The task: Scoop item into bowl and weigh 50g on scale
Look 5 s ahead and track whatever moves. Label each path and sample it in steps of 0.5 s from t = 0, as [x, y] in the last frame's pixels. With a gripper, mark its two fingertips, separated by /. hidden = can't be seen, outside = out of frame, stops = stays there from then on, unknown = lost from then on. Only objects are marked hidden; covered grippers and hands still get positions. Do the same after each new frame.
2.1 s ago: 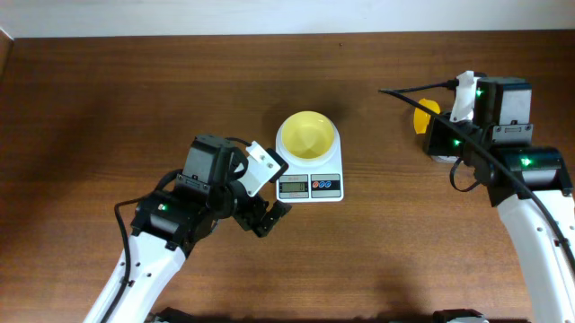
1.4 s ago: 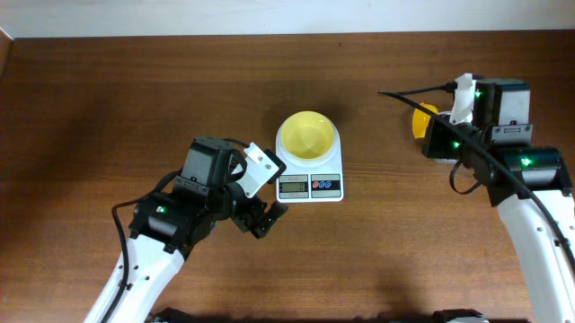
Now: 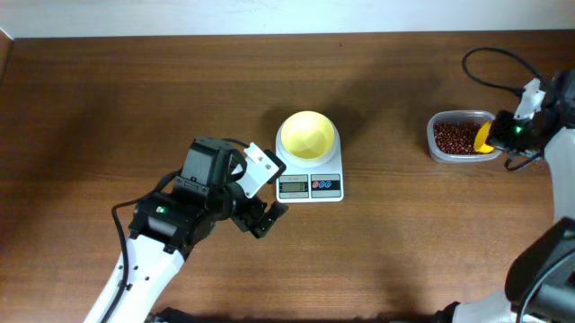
yellow measuring scoop: [486, 137] [478, 138] [470, 139] [463, 140] [458, 141] [454, 136] [464, 127] [474, 118] [480, 109] [423, 110] [356, 112]
robot's right gripper: [494, 137]/[494, 137] [478, 141]/[478, 141] [462, 151]/[462, 151] [459, 152]/[459, 152] [457, 156]/[457, 156] [455, 151]/[455, 151] [471, 145]/[471, 145] [483, 141]/[483, 141] [487, 131]/[487, 131] [420, 114]/[420, 114] [366, 119]/[366, 120]

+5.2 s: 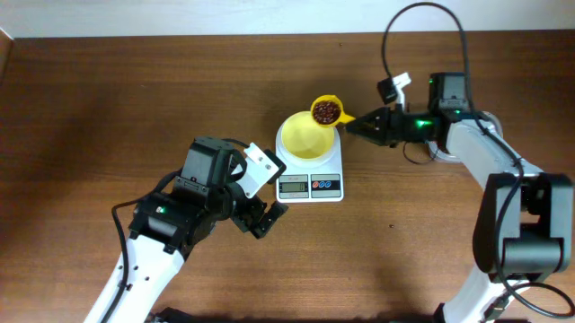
yellow measuring scoop: [330, 112] [321, 118] [318, 119] [316, 123] [316, 122] [321, 99] [326, 77] [345, 56] [392, 45] [401, 51] [421, 82]
robot's right gripper: [346, 127]/[346, 127] [339, 131]/[340, 131] [332, 135]/[332, 135] [333, 134]/[333, 134] [335, 132]/[335, 132] [335, 120]/[335, 120] [332, 119]/[332, 119] [363, 71]/[363, 71] [400, 68]/[400, 68] [410, 77]/[410, 77] [493, 113]/[493, 113]

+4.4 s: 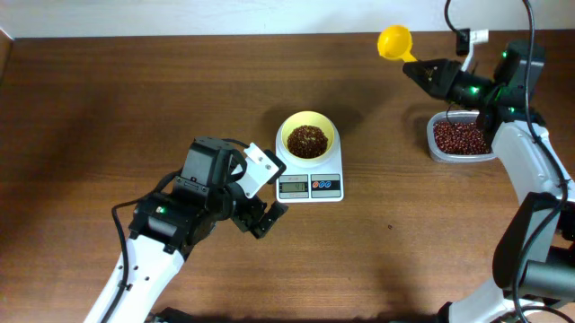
yellow measuring scoop: [397, 45] [417, 76] [436, 107] [453, 133] [461, 139] [458, 135] [458, 134] [453, 137] [456, 135] [458, 129] [414, 114]
robot's right gripper: [404, 67]/[404, 67] [488, 97]/[488, 97] [493, 144]/[493, 144] [452, 149]/[452, 150] [463, 154]/[463, 154] [472, 153]/[472, 154] [463, 152]/[463, 152] [450, 152]/[450, 152] [462, 155]/[462, 155] [471, 146]/[471, 146] [446, 129]/[446, 129]

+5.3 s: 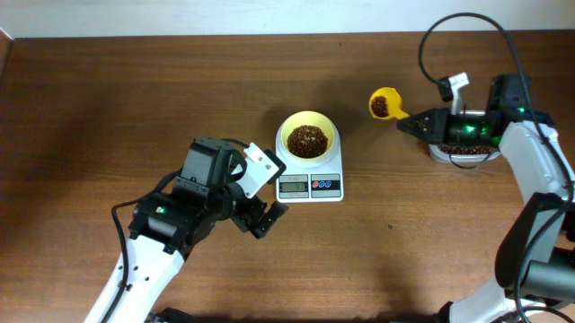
yellow measuring scoop: [388, 105] [350, 92] [337, 97] [330, 100] [324, 103] [320, 106] [319, 109] [320, 109] [320, 109] [320, 111] [313, 115]
robot's right gripper: [398, 123]/[398, 123] [361, 109]/[361, 109] [348, 115]/[348, 115] [344, 120]/[344, 120] [334, 125]/[334, 124] [337, 123]/[337, 123] [340, 122]/[340, 122] [341, 122]/[341, 122] [341, 122]/[341, 122] [341, 122]/[341, 122] [340, 127]/[340, 127]

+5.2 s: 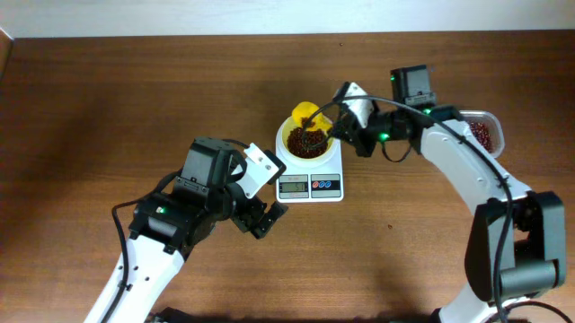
yellow measuring scoop: [309, 117] [311, 122] [315, 124] [313, 124] [310, 128] [309, 128] [310, 123] [319, 124] [316, 126] [312, 129] [305, 135]
robot's right gripper: [330, 132]/[330, 132] [327, 133]/[327, 133] [333, 136]/[333, 136] [326, 140]/[326, 139] [327, 143]/[327, 143] [324, 143]/[324, 143] [326, 144]/[326, 144] [340, 135]/[340, 135] [331, 142]/[331, 142] [336, 135]/[336, 135] [324, 148]/[324, 148]

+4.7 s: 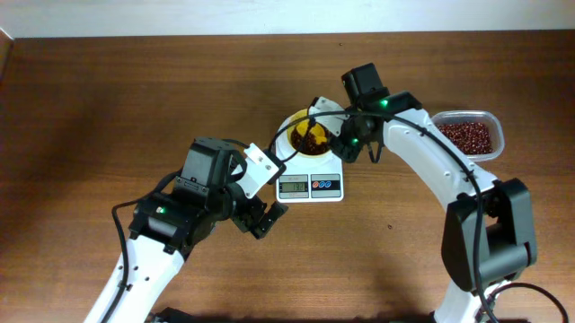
yellow measuring scoop: [311, 131] [300, 138] [307, 132] [311, 129] [318, 123] [313, 127] [313, 136] [305, 143] [300, 143] [303, 141] [316, 129]
robot's right gripper: [330, 144]/[330, 144] [319, 150]/[319, 150] [328, 145]/[328, 144] [330, 143]/[330, 143] [339, 133]/[339, 133] [333, 144]/[333, 144] [333, 151]/[333, 151] [325, 155]/[325, 155] [321, 156]/[321, 156] [324, 153]/[324, 153] [335, 142]/[335, 142]

